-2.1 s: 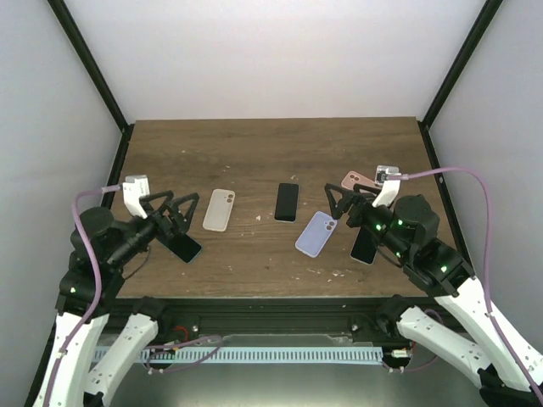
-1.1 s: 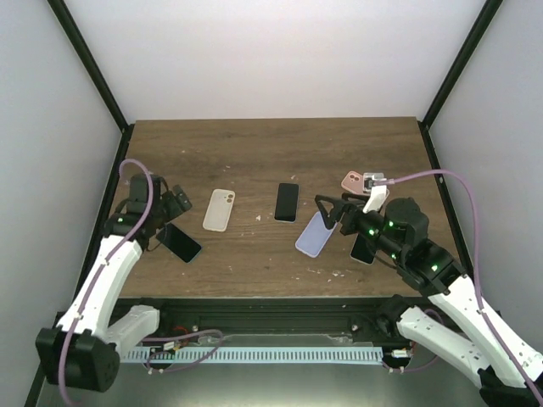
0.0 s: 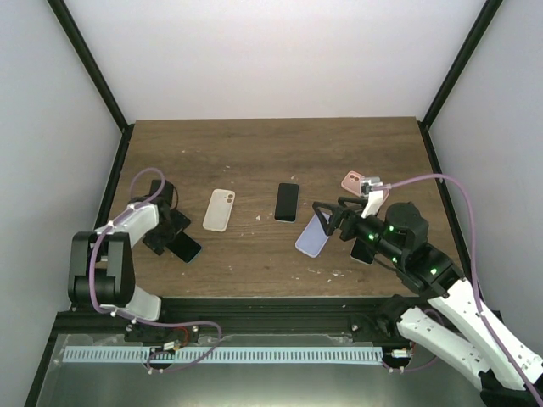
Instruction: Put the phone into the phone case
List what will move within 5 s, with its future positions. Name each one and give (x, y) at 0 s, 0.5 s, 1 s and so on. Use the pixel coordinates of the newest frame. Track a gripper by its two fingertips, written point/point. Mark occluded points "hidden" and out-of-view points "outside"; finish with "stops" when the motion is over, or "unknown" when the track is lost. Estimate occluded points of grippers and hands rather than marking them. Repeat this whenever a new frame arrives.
black phone with teal edge: (179, 242) (183, 242) (195, 243) (206, 244) (214, 242) (216, 244) (238, 234) (259, 221) (267, 215) (271, 216) (269, 220)
beige phone case: (219, 210) (219, 210) (219, 210) (219, 210) (219, 210) (219, 210) (219, 210) (219, 210) (218, 209) (224, 218) (238, 234)
robot's left gripper: (162, 248)/(181, 227) (172, 248)/(190, 231) (182, 248)/(199, 233) (196, 246)/(215, 231) (203, 243)/(221, 229) (205, 245)/(222, 230) (200, 227)/(224, 213) (189, 213)/(204, 206) (199, 216)/(211, 212) (216, 222)/(216, 222) (233, 252)/(239, 250)
robot's right gripper: (314, 204)/(339, 199) (304, 211)/(328, 207) (296, 214)/(317, 212) (256, 246)/(266, 244) (229, 250)/(238, 249) (228, 252)/(229, 252) (251, 250)/(252, 250) (271, 233)/(272, 233) (278, 232)/(279, 232) (283, 232)/(284, 232) (282, 236)/(283, 236)

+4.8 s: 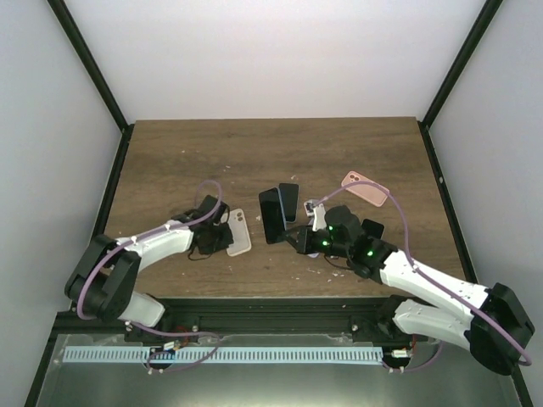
black phone with teal edge: (272, 215) (263, 226) (253, 231) (248, 233) (243, 234) stops
robot's left gripper: (226, 242)/(227, 242) (230, 251)/(241, 244) (213, 233)/(227, 222) (218, 237)/(230, 227) (223, 242)/(233, 232) (225, 241)/(234, 232) (230, 242)/(237, 234) stops
robot's right gripper: (283, 234)/(285, 234) (277, 242)/(278, 242) (261, 244)/(262, 244) (255, 246)/(256, 246) (253, 245)/(254, 246) (252, 245)/(254, 246) (250, 247)/(253, 247) (253, 243)/(259, 243) (250, 244)/(253, 245) (254, 236)/(260, 236) (255, 242)/(259, 242)

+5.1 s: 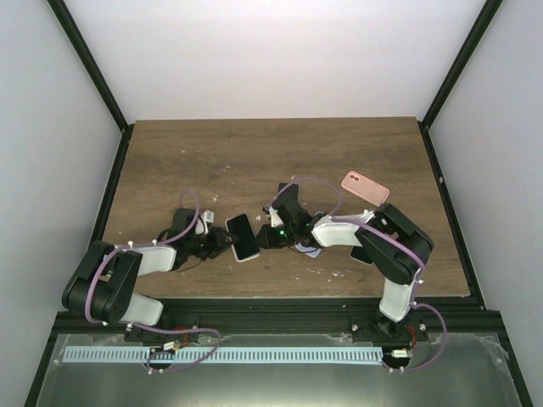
robot's left gripper: (232, 243)/(238, 238) (234, 243)/(240, 238) (235, 238)/(242, 232) (232, 243)/(239, 237) (233, 246)/(239, 241) (232, 248)/(238, 242) (232, 249)/(238, 244) (232, 250)/(239, 245) (228, 241)/(239, 232) (233, 227)/(237, 224) (238, 227)/(238, 226)
robot's right gripper: (254, 243)/(257, 243) (255, 245)/(257, 245) (259, 247)/(268, 247) (250, 242)/(262, 243) (245, 240)/(257, 243) (241, 231)/(251, 236) (240, 236)/(247, 239) (246, 240)/(248, 241) (250, 236)/(252, 236) (255, 222)/(256, 222) (253, 225)/(254, 225)

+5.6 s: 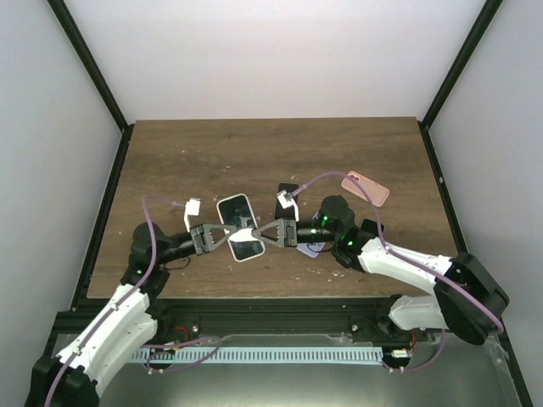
black phone with teal edge: (241, 227) (242, 227) (242, 230) (242, 234) (245, 237) (247, 239) (248, 237) (248, 234) (246, 230) (244, 226) (243, 222)
beige phone case: (241, 227) (242, 228) (242, 230) (242, 234) (245, 237) (247, 239) (248, 237) (248, 235) (246, 231) (244, 227) (243, 223)
robot's left gripper: (236, 228)/(236, 228) (237, 227)/(237, 228) (236, 229)/(237, 229) (238, 235)/(238, 236) (241, 241)/(241, 241) (242, 240)/(243, 241) (243, 240)/(244, 240) (244, 234)/(244, 234) (243, 231)/(246, 230) (238, 227)/(243, 226) (200, 216)/(221, 215)
robot's right gripper: (253, 234)/(255, 233) (255, 243)/(257, 243) (255, 245)/(257, 245) (257, 229)/(261, 225) (249, 220)/(254, 216) (252, 216)/(253, 215) (253, 223)/(258, 223) (252, 239)/(253, 239) (256, 231)/(257, 231) (250, 221)/(251, 221) (245, 226)/(247, 226)

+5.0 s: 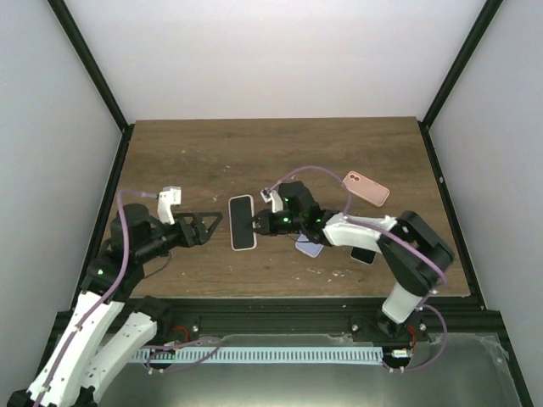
black phone with teal edge: (243, 222) (235, 232) (224, 230) (224, 230) (226, 231) stops
beige phone case: (243, 223) (235, 233) (224, 230) (224, 230) (226, 231) stops
robot's left gripper: (201, 216)/(222, 215) (187, 219)/(211, 220) stops
robot's right gripper: (245, 226)/(247, 226) (233, 234)/(236, 234) (226, 232)/(228, 233) (227, 231)/(230, 232) (231, 230)/(238, 232) (240, 223)/(251, 225) (281, 218)/(297, 222) (323, 228)/(331, 232) (322, 235)/(330, 238) (325, 237)/(328, 238) (318, 239)/(319, 239)

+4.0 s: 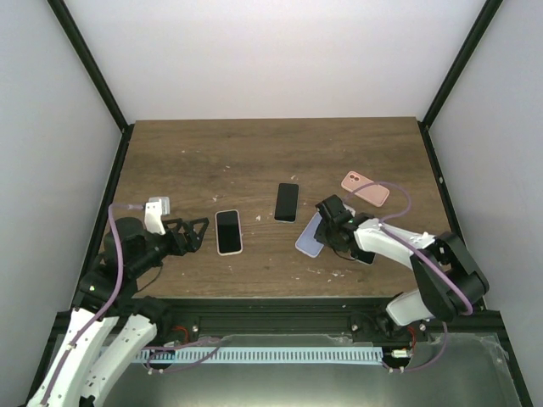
lavender phone case: (316, 234) (312, 236) (306, 239) (294, 247) (288, 251) stops
robot's right gripper: (323, 235)/(330, 239) (325, 236)/(328, 238) (317, 239)/(318, 239) (300, 248)/(301, 248) (293, 244)/(302, 243) (275, 209)/(301, 211) (273, 200)/(301, 202) (274, 198)/(301, 200) (276, 199)/(301, 201) (276, 198)/(298, 199) (277, 197)/(297, 197)

